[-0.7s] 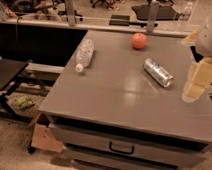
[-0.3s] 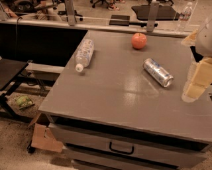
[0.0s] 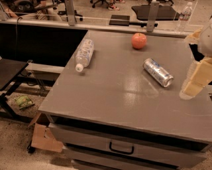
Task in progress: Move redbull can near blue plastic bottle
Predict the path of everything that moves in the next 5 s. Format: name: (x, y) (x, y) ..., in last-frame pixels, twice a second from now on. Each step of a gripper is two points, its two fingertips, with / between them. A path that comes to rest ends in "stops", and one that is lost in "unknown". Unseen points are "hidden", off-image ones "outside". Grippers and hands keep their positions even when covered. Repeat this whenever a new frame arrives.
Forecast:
silver Red Bull can: (158, 73) (158, 73) (158, 73) (158, 73) (158, 73) (158, 73) (159, 73) (159, 72) (158, 72) (152, 70) (137, 67)
robot gripper: (184, 96)/(185, 40) (179, 92)/(194, 41) (175, 92)/(198, 46) (171, 93)/(200, 53) (166, 90)/(200, 59) (159, 86)/(197, 65) (153, 88)/(188, 70) (150, 89)/(178, 73) (154, 83)/(169, 74) (150, 80)/(164, 73) (137, 77)/(150, 68)

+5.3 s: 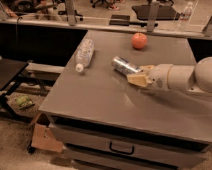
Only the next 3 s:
silver Red Bull can: (128, 68) (118, 68) (113, 67) (102, 66) (98, 67) (97, 68) (96, 70)
robot gripper: (128, 77)/(139, 68) (119, 77)/(130, 68) (113, 77)/(124, 67) (103, 75)/(114, 66) (102, 75)/(117, 62) (105, 75)/(125, 58) (107, 75)/(133, 54)

